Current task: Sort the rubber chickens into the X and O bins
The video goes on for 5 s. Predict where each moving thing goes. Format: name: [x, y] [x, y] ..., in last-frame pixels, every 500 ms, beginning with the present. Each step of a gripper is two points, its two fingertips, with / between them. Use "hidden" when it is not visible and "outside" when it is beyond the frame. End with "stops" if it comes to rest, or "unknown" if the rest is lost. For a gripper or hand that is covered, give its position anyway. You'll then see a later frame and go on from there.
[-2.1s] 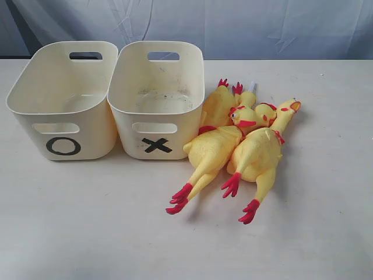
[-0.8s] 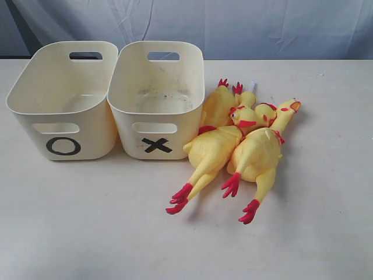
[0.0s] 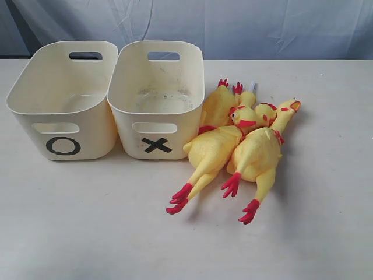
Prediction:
whole yellow rubber chicken: [261, 156] [258, 157] [253, 157] [256, 159] [259, 163] [258, 168] [256, 168] [255, 167] [257, 167] [263, 166] [287, 99]
robot's right gripper: outside [262, 138]/[303, 147] [237, 141]/[282, 148] [238, 154]/[284, 162] [256, 176]/[294, 183] [339, 188]/[339, 188] [255, 134]/[280, 129] [257, 155]/[272, 127] [251, 185]/[245, 144] [256, 186]/[253, 157] [312, 130]/[309, 108]

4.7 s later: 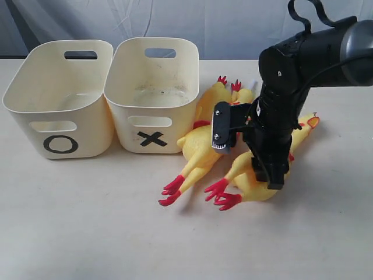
whole yellow rubber chicken: [266, 166] [297, 65] [168, 38] [54, 13] [10, 21] [16, 94] [24, 93] [32, 92] [37, 91] stops
robot's right gripper: [265, 183]/[261, 155] [317, 66]/[320, 42] outside [57, 1]/outside outside outside outside/[24, 29] [141, 101]/[149, 79] [211, 105]/[227, 75] [243, 108]/[272, 102] [237, 106]/[264, 134]

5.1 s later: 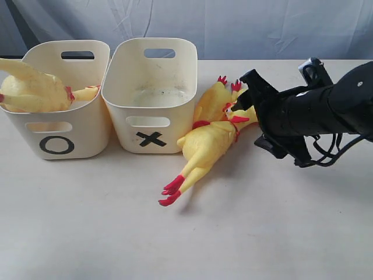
whole yellow rubber chicken: [210, 143] [208, 144] [208, 141] [217, 115] [235, 61] [185, 11] [97, 10] [55, 31] [49, 47] [71, 59] [89, 65]
rubber chicken head with white tube: [242, 110] [241, 111] [240, 114] [240, 121] [240, 124] stops
robot's right gripper: [235, 108]/[258, 140] [205, 113]/[230, 147] [205, 136]/[224, 158] [205, 102]/[223, 117] [238, 34]/[260, 46] outside outside outside [19, 16]/[60, 12] [71, 27]/[103, 10] [143, 12]/outside

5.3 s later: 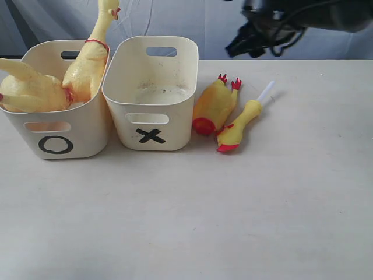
rubber chicken head with white tube: [240, 125] [240, 125] [240, 125] [240, 125] [240, 125] [240, 125] [242, 123] [224, 74] [177, 26] [152, 66] [147, 80]
robot's right gripper: [253, 43]/[284, 22] [326, 120]/[326, 120] [287, 97]/[287, 97] [278, 108]/[278, 108] [267, 110]/[294, 128] [226, 114]/[249, 135] [229, 136]/[240, 144] [255, 59]/[267, 65] [154, 3]/outside [162, 30]/[208, 16] [251, 42]/[290, 69]

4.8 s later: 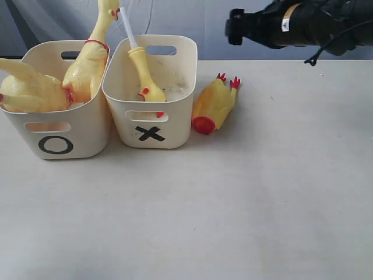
rubber chicken head with white tube: [146, 80] [148, 80] [149, 80] [149, 80] [149, 80] [149, 80] [154, 80] [166, 80] [170, 78] stops
headless rubber chicken body: [214, 106] [214, 106] [214, 106] [213, 106] [208, 65] [203, 14] [160, 75] [145, 94] stops
robot's right gripper: [231, 30]/[279, 32] [225, 69]/[260, 97] [214, 85]/[247, 112] [218, 94]/[230, 102] [222, 68]/[234, 76] outside [133, 14]/outside [188, 19]/[191, 18] outside outside outside

